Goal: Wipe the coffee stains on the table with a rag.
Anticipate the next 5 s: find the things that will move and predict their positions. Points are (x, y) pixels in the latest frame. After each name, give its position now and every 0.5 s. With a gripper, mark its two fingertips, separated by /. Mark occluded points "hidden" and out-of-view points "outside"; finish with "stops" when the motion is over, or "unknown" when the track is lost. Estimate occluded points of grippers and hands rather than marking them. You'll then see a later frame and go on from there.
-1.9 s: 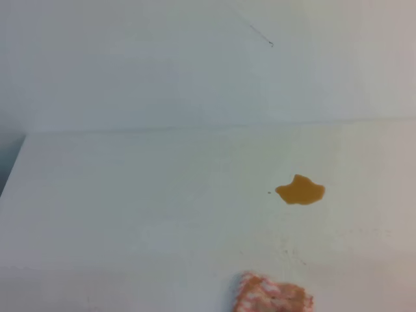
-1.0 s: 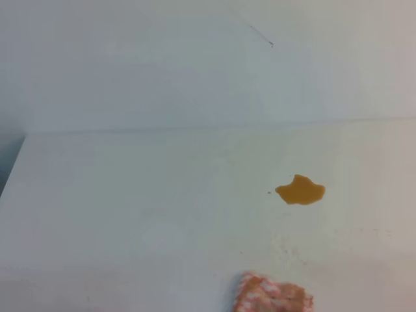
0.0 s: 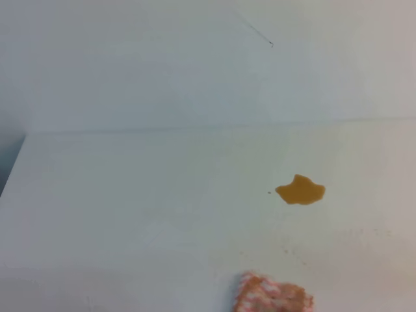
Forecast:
stained pink and white rag: (272, 300) (272, 300) (272, 300) (272, 300) (272, 300) (272, 300) (272, 300) (266, 293) (263, 274) (307, 234) (351, 194)
robot's right gripper: outside outside outside outside (360, 209)/(360, 208) (265, 264)/(269, 257) (245, 294)/(256, 265) (250, 283)/(254, 268) (250, 243)/(251, 240) (297, 157)/(299, 155) (347, 149)/(349, 148)

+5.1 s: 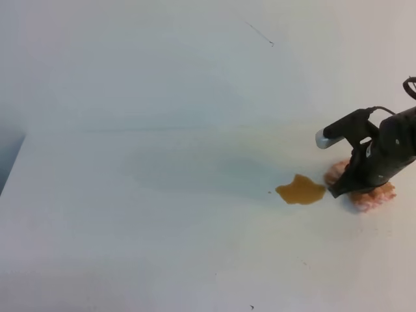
stained pink and white rag: (359, 186) (308, 186) (285, 194) (323, 196) (344, 195) (328, 204) (323, 212) (336, 217) (349, 223) stops
robot's right gripper: (344, 153)/(346, 152) (298, 155)/(299, 154) (274, 176)/(276, 174) (314, 180)/(317, 179) (313, 177)/(315, 176) (276, 192)/(278, 190) (314, 172)/(317, 170) (333, 182)/(336, 181) (327, 192)/(333, 191) (314, 162)/(351, 153) outside

